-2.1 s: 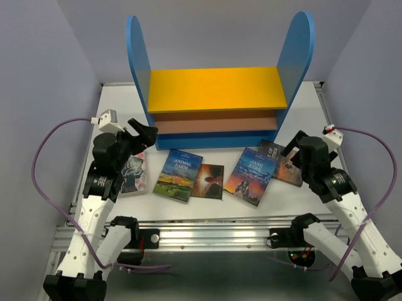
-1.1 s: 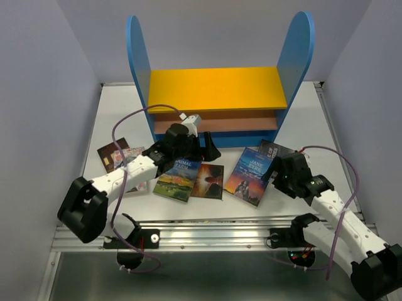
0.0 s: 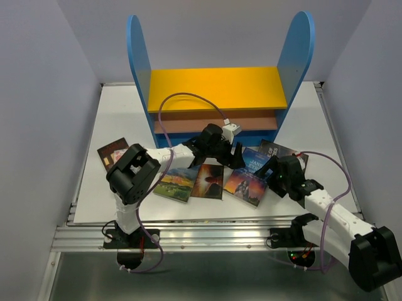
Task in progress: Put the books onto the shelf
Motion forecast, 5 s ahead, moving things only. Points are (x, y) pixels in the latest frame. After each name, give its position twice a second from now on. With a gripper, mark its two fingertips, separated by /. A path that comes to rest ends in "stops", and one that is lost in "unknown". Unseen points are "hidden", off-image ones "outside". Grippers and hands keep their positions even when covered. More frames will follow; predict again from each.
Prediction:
Jane Eyre book: (251, 177) (250, 177) (249, 176) (248, 176) (249, 160) (246, 151) (239, 149) (233, 146) (225, 131) (215, 97) (205, 63)
robot's left gripper: (234, 159)/(244, 165) (234, 167)/(241, 170) (234, 167)/(239, 169) (234, 167)/(244, 171) (220, 151)/(233, 156) (224, 151)/(231, 161) (225, 150)/(231, 159) (227, 153)/(228, 155) (211, 140)/(215, 139) (206, 104)/(209, 102) (204, 72)/(208, 69)
robot's right gripper: (256, 173)/(270, 186) (255, 168)/(268, 181) (259, 171)/(261, 173) (257, 172)/(261, 173) (259, 151)/(262, 152) (255, 142)/(258, 143) (248, 141)/(250, 141) (248, 138)/(250, 138) (263, 120)/(278, 123) (261, 124)/(278, 127) (261, 124)/(278, 127)

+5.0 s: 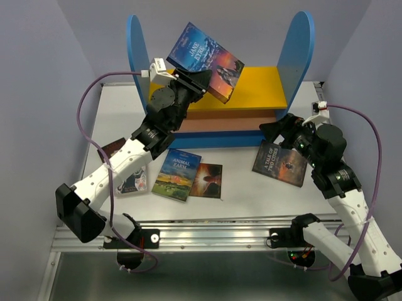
Jane Eyre book: (205, 63) (187, 80) (185, 88) (186, 92) (186, 92) (183, 93) (180, 92) stops
robot's left gripper: (204, 72)/(208, 69) (189, 86)/(191, 81) (187, 97)/(189, 83) (189, 103)/(191, 82) (189, 104)/(193, 83) (187, 105)/(192, 85) (185, 108)/(190, 89) (181, 115)/(188, 96) (181, 119)/(192, 103) (174, 124)/(187, 111) (170, 157)/(188, 149)
robot's right gripper: (261, 124)/(278, 127) (261, 125)/(278, 128) (257, 125)/(274, 129) (237, 130)/(254, 129) (217, 113)/(230, 108) (207, 110)/(217, 105) (202, 111)/(210, 106) (199, 108)/(206, 102) (198, 107)/(207, 101) (203, 103)/(222, 92) (226, 145)/(242, 138)

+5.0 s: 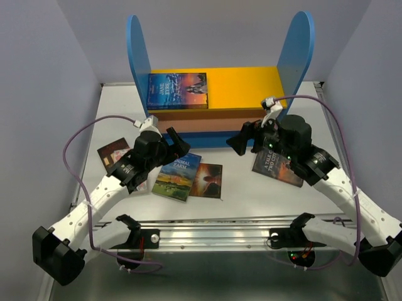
Animal Farm book: (177, 175) (177, 175) (177, 175) (177, 175) (177, 175) (177, 176) (176, 175) (176, 176) (182, 176) (204, 160) (222, 136)
robot's left gripper: (171, 153)/(188, 146) (163, 173)/(170, 168) (160, 176)/(166, 171) (160, 176)/(165, 172) (159, 176)/(165, 172) (161, 176)/(166, 173) (163, 176)/(167, 173) (164, 175)/(169, 172) (164, 170)/(181, 161) (179, 127)/(195, 132) (186, 130)/(201, 139)
robot's right gripper: (226, 141)/(243, 134) (208, 169)/(224, 165) (193, 157)/(208, 154) (184, 159)/(199, 156) (185, 159)/(201, 158) (188, 161)/(205, 162) (184, 162)/(199, 162) (189, 164)/(193, 164) (193, 163)/(194, 163) (219, 143)/(220, 143) (232, 120)/(233, 120)

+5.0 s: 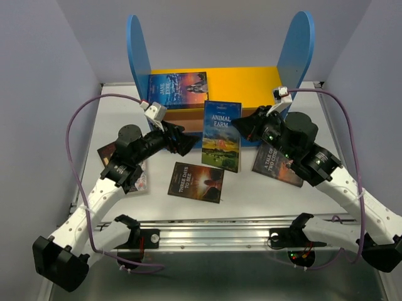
Animal Farm book: (222, 136) (221, 142) (218, 142) (214, 139) (207, 122) (192, 70) (189, 72) (186, 78) (183, 84) (180, 89) (179, 91)
robot's left gripper: (185, 128)/(200, 137) (201, 146)/(207, 158) (204, 147)/(207, 158) (207, 151)/(207, 151) (202, 142)/(202, 143) (195, 84)/(196, 84) (196, 83)/(196, 82) (192, 91)/(192, 89) (191, 95)/(191, 94) (191, 102)/(191, 88) (190, 106)/(193, 85)
robot's right gripper: (232, 120)/(233, 120) (231, 124)/(233, 124) (227, 124)/(228, 124) (226, 121)/(227, 120) (228, 107)/(249, 106) (252, 102)/(274, 105) (252, 104)/(274, 107) (252, 104)/(274, 107) (247, 106)/(270, 109) (240, 109)/(263, 111) (210, 111)/(232, 104)

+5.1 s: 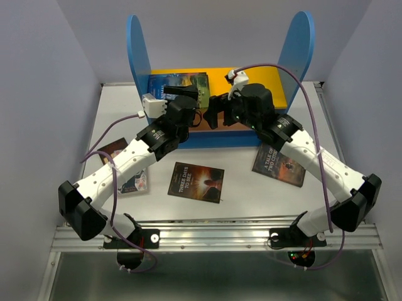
robot's left gripper: (191, 107)/(194, 86) (190, 107)/(195, 86) (188, 108)/(194, 88) (183, 115)/(189, 103) (182, 117)/(183, 117) (169, 113)/(169, 113) (164, 113)/(164, 113) (162, 109)/(162, 109) (162, 107)/(162, 107) (158, 106)/(158, 106) (152, 141)/(165, 126)
robot's right gripper: (204, 114)/(225, 106) (198, 113)/(211, 103) (198, 110)/(207, 103) (198, 109)/(208, 103) (198, 108)/(208, 102) (198, 108)/(208, 102) (198, 109)/(208, 102) (198, 108)/(208, 101) (197, 103)/(207, 96) (195, 103)/(207, 94) (220, 111)/(243, 102)

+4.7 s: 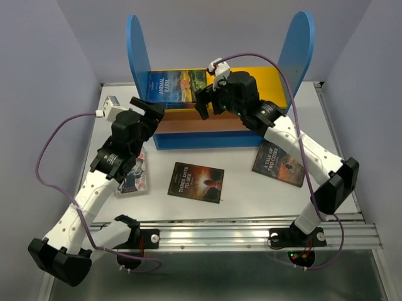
Three Days to See book: (196, 182) (196, 182) (196, 182) (196, 182) (197, 182) (197, 181) (199, 178) (206, 169) (211, 157) (216, 155) (220, 153)
robot's left gripper: (152, 121)/(163, 105) (158, 167)/(173, 154) (171, 197)/(188, 187) (173, 197)/(190, 187) (173, 189)/(185, 180) (176, 185)/(184, 178) (176, 185)/(184, 178) (183, 171)/(200, 165) (198, 167)/(215, 172) (217, 166)/(228, 186) (208, 166)/(225, 175)
robot's right gripper: (196, 104)/(216, 92) (231, 133)/(253, 127) (217, 166)/(235, 160) (207, 170)/(223, 163) (208, 180)/(222, 175) (204, 178)/(213, 177) (210, 180)/(210, 180) (218, 166)/(218, 166) (220, 153)/(220, 153) (226, 150)/(226, 150) (229, 150)/(229, 150)

